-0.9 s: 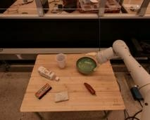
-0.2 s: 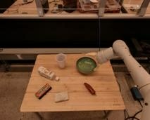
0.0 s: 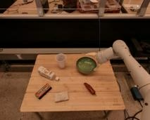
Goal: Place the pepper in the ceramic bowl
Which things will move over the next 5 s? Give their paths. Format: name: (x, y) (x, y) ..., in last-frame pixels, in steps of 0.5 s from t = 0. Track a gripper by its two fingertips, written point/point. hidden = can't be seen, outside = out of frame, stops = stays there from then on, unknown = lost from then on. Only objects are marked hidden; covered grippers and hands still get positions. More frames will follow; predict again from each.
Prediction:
robot's right gripper: (93, 69)/(85, 57) (93, 69)/(85, 57) (93, 69)/(85, 57) (93, 69)/(85, 57) (94, 69)/(85, 58) (102, 78)/(88, 74) (103, 79)/(89, 77) (98, 80)/(86, 84) (96, 81)/(85, 86) (95, 83)/(83, 89) (92, 86)/(84, 90)

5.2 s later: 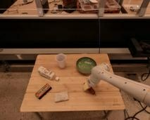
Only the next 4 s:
dark red pepper: (90, 89) (91, 89) (94, 89) (99, 83) (104, 73) (102, 67) (95, 65) (90, 66) (90, 65)
robot's right gripper: (90, 87)/(85, 89) (90, 88)/(85, 90) (93, 89)/(89, 90) (96, 83)/(93, 82) (102, 73)/(99, 71) (101, 65)/(99, 63) (93, 65)/(90, 64) (87, 65)/(84, 65) (89, 65)/(83, 64)

